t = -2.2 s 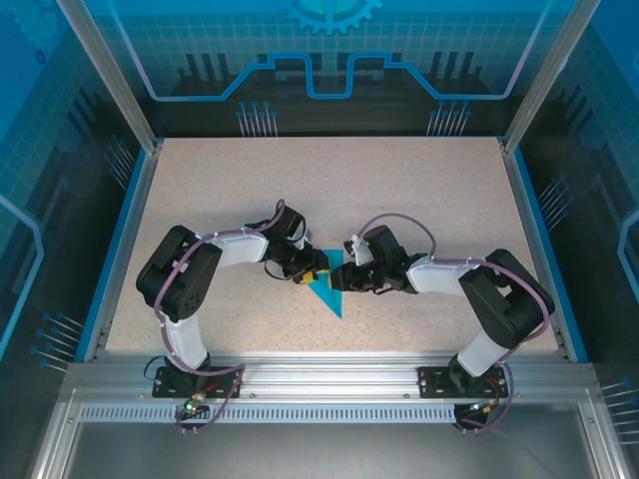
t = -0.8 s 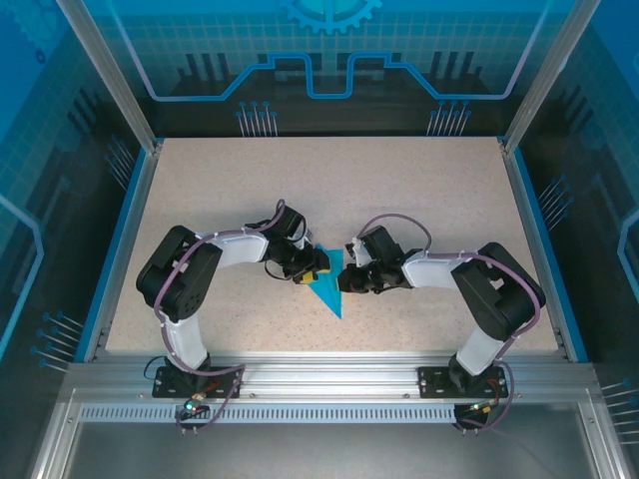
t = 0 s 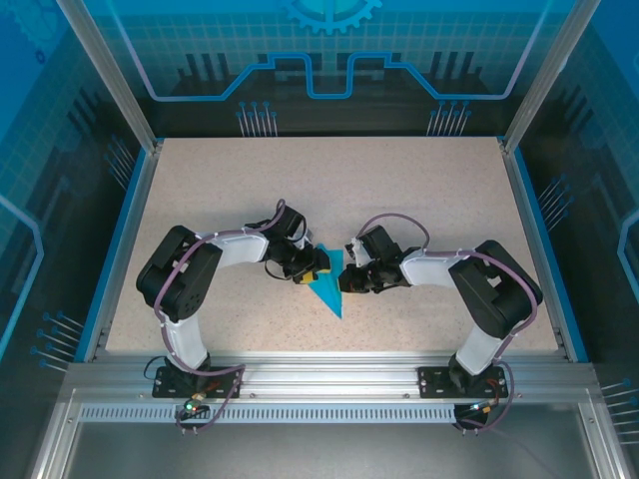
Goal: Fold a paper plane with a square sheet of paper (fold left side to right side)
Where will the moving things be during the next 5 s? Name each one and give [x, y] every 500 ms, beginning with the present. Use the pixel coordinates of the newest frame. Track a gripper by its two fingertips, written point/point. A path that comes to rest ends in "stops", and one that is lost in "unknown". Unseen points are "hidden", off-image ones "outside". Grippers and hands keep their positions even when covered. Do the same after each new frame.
robot's left gripper: [316, 278]/[328, 272] [316, 278]/[328, 271] [314, 278]/[327, 271] [324, 265]/[328, 263] [328, 267]/[331, 266] [325, 270]/[328, 269] stops
robot's right gripper: [340, 287]/[341, 287] [340, 286]/[342, 286] [340, 286]/[341, 286] [341, 286]/[341, 286] [341, 286]/[341, 286] [341, 286]/[341, 286] [340, 285]/[343, 285] [338, 285]/[340, 284] [330, 299]/[332, 299] [333, 304]/[335, 304] [335, 306]/[336, 306]

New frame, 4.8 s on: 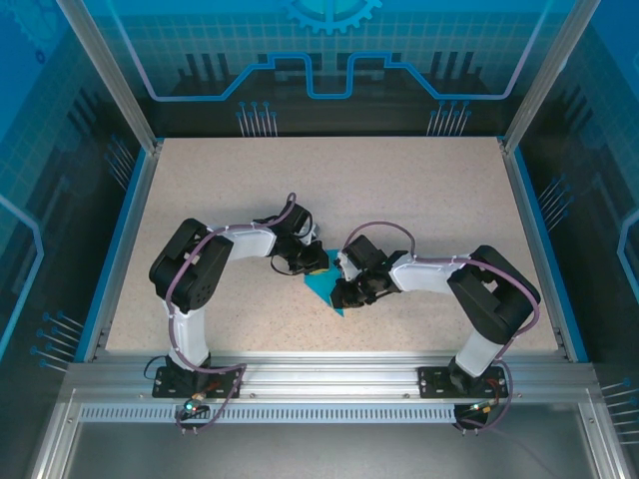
robot's left gripper: [325, 271]/[327, 270] [325, 271]/[327, 270] [325, 273]/[328, 272] [326, 274]/[328, 273] [326, 274]/[328, 273] [326, 274]/[328, 273] [326, 274]/[328, 274] [325, 271]/[331, 269] [328, 274]/[330, 273] [333, 286]/[335, 285] [333, 290]/[334, 290]
robot's right gripper: [334, 305]/[336, 305] [334, 308]/[336, 308] [337, 313]/[338, 313] [340, 317]/[340, 317] [345, 325]/[345, 325] [338, 303]/[338, 303] stops

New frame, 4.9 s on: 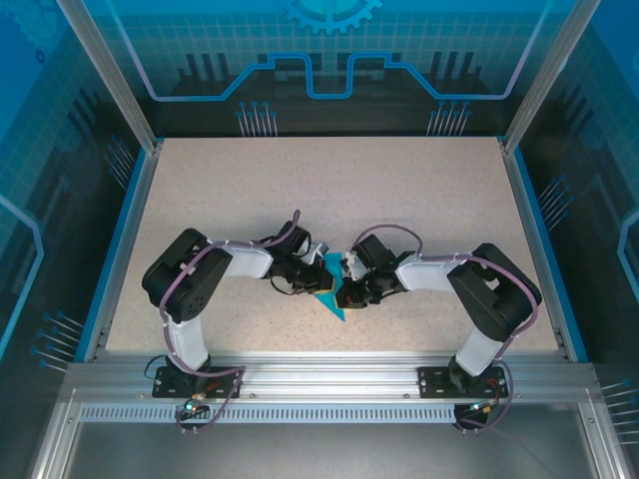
blue folded paper: [326, 280] [326, 280] [326, 280] [326, 280] [326, 280] [326, 280] [326, 280] [326, 280] [326, 280] [328, 279] [331, 247]
robot's left gripper: [333, 290]/[334, 290] [333, 289]/[333, 289] [326, 271]/[326, 271] [320, 262]/[320, 262] [310, 243]/[312, 242] [294, 232]/[307, 226] [295, 271]/[309, 263] [311, 272]/[323, 265] [319, 273]/[331, 267] [331, 263]/[337, 260] [335, 232]/[335, 232]
robot's right gripper: [338, 306]/[338, 306] [339, 307]/[339, 307] [339, 307]/[339, 307] [339, 307]/[339, 307] [339, 307]/[339, 307] [333, 300]/[338, 300] [337, 273]/[349, 272] [355, 282]/[367, 280] [368, 284]/[382, 282] [367, 288]/[387, 287] [352, 284]/[371, 288]

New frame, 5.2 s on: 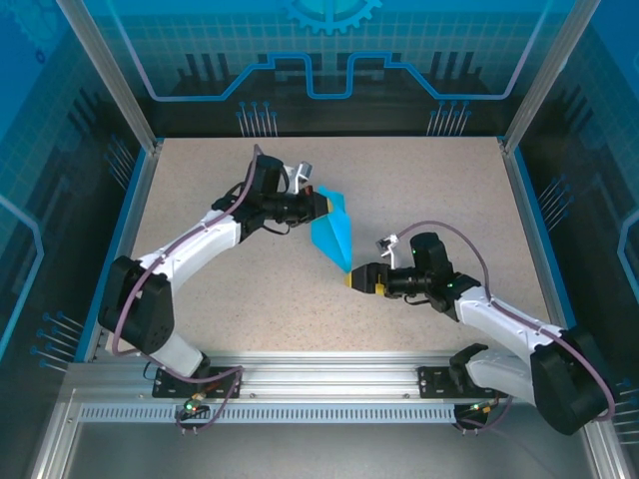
blue folded paper: [332, 226] [339, 218] [343, 222] [346, 226] [350, 228] [349, 242] [344, 262] [346, 270] stops
robot's left gripper: [331, 210]/[332, 209] [336, 202]/[336, 202] [337, 209]/[337, 208] [325, 216]/[336, 210] [272, 219]/[294, 217] [232, 224]/[262, 219] [232, 226]/[264, 220] [249, 235]/[276, 223] [283, 254]/[303, 239] [313, 265]/[333, 253] [331, 255]/[333, 254]
robot's right gripper: [346, 280]/[362, 285] [340, 257]/[346, 260] [344, 248]/[347, 250] [348, 254]/[349, 255] [357, 251]/[357, 251] [364, 254]/[364, 254] [356, 277]/[357, 272] [344, 300]/[356, 276] [352, 273]/[380, 256] [356, 246]/[387, 241] [358, 242]/[386, 239]

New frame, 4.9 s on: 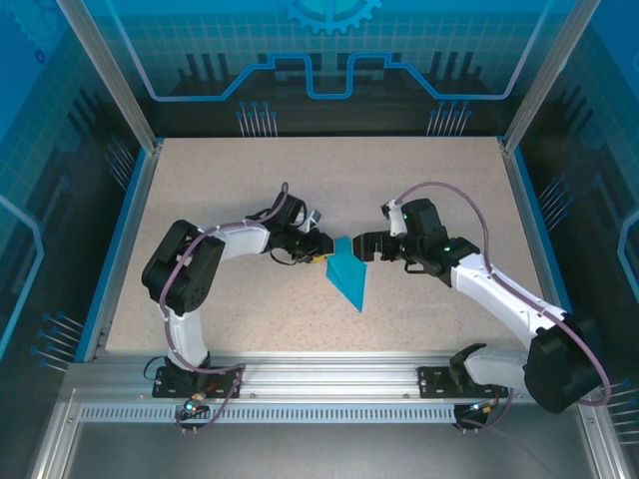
robot's left gripper: [329, 256]/[334, 253] [336, 255]/[337, 255] [338, 255]/[339, 255] [339, 255]/[339, 255] [338, 257]/[338, 257] [320, 244]/[335, 248] [337, 287]/[356, 303] [341, 291]/[362, 307] [341, 291]/[356, 303] [344, 293]/[353, 300] [347, 296]/[349, 298]
robot's right gripper: [356, 244]/[386, 240] [360, 247]/[379, 246] [354, 250]/[368, 250] [352, 253]/[359, 254] [356, 257]/[360, 257] [363, 254]/[363, 254] [362, 255]/[362, 256] [362, 254]/[362, 254] [361, 257]/[361, 257] [361, 259]/[361, 259] [358, 254]/[366, 258]

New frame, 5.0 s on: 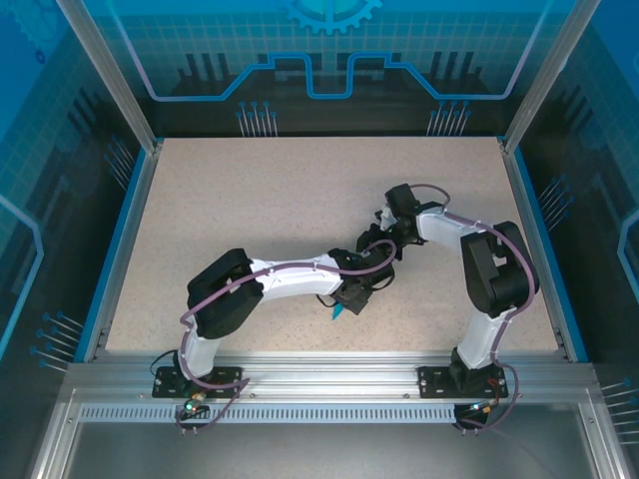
robot's left gripper: [347, 296]/[349, 298] [351, 292]/[353, 293] [357, 280]/[359, 281] [360, 280]/[361, 280] [358, 282]/[359, 282] [358, 281]/[359, 281] [357, 281]/[360, 280] [351, 282]/[363, 278] [344, 268]/[353, 263] [348, 266]/[356, 262] [352, 263]/[356, 261]
robot's right gripper: [358, 253]/[367, 258] [379, 246]/[403, 255] [378, 267]/[398, 275] [371, 267]/[384, 274] [366, 265]/[375, 272] [362, 261]/[369, 267] stops

